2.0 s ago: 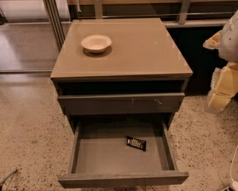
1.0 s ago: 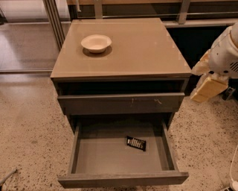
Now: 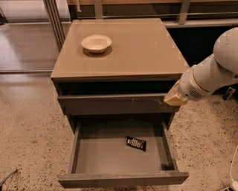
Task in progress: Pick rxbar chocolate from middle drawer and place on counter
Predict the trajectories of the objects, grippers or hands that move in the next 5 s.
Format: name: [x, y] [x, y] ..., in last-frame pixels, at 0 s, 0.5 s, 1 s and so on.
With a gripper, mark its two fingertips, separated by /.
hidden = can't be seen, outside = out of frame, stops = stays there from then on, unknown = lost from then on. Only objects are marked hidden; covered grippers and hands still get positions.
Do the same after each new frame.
robot gripper with yellow fingers: [164, 101]/[166, 97] [163, 105]/[164, 101] [160, 116]/[162, 112] [152, 128]/[154, 124] [148, 138]/[149, 134] [148, 139]/[150, 135] [147, 144]/[148, 140] [145, 148]/[147, 143] [146, 150]/[148, 144] [143, 151]/[145, 143] [140, 154]/[142, 140]

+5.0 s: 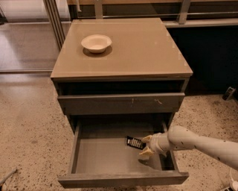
black chocolate RXBAR: [136, 143] [136, 143] [136, 143] [136, 143] [136, 143] [136, 145] [136, 147] [135, 146] [133, 145] [129, 141] [124, 136]
robot gripper with yellow fingers: [140, 154]/[142, 140] [138, 155]/[141, 137] [136, 156]/[140, 134] [134, 155]/[138, 133] [133, 154]/[137, 134] [133, 152]/[136, 137] [133, 151]/[135, 141] [133, 150]/[135, 140] [131, 150]/[132, 138] [126, 145]/[127, 135] [121, 141]/[121, 131]

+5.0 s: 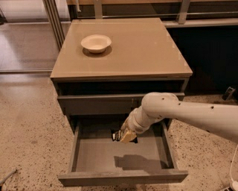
black chocolate RXBAR: [124, 136] [123, 129] [121, 121] [119, 112] [116, 102] [118, 96] [120, 81] [124, 68] [125, 67] [130, 61] [135, 56]
robot gripper with yellow fingers: [121, 141]/[121, 131] [119, 134]/[119, 124] [117, 127]/[118, 117] [115, 119]/[116, 108] [110, 108]/[112, 97] [112, 102]/[114, 92] [115, 87]/[118, 77] [119, 74]/[121, 64] [119, 73]/[122, 63] [124, 66]/[127, 57] [128, 60]/[131, 52]

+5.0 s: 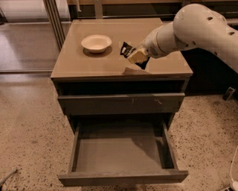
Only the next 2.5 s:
black chocolate RXBAR: [135, 56] [137, 55] [136, 56] [134, 58] [135, 58] [135, 60]

